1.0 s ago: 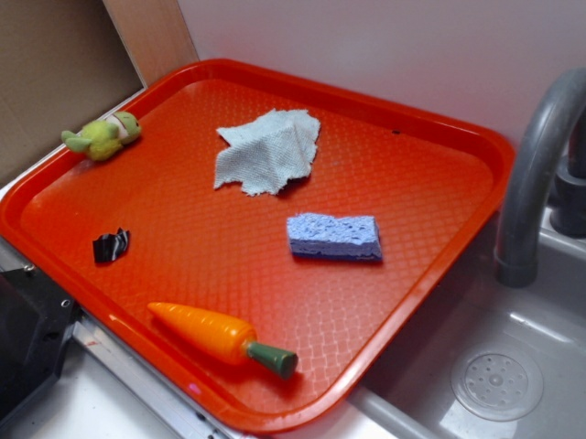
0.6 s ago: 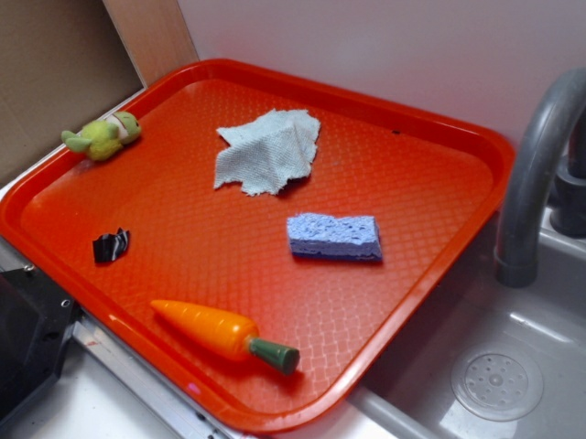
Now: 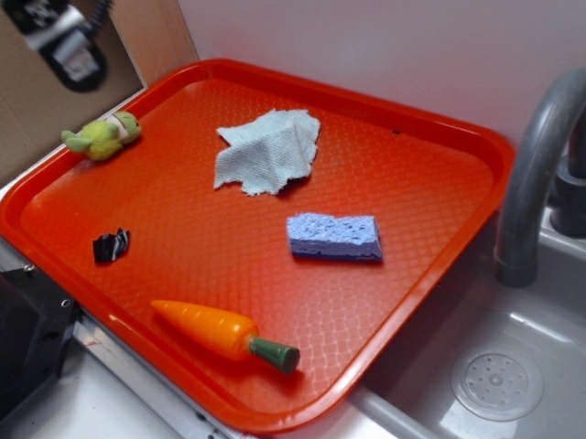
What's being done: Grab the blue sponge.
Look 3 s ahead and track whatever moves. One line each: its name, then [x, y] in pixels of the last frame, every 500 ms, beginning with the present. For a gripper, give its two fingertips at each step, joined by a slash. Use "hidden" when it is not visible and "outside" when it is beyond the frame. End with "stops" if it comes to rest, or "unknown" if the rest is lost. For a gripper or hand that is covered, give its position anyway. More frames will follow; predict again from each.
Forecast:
blue sponge: [334, 238] [334, 238] [334, 238] [334, 238] [334, 238] [320, 223] [262, 180]
black robot gripper: [89, 85]/[50, 5] [220, 158]/[187, 70] [265, 210]/[241, 121] [311, 261]/[295, 172] [348, 288]/[337, 212] [335, 262]/[324, 211] [289, 216]/[273, 168]

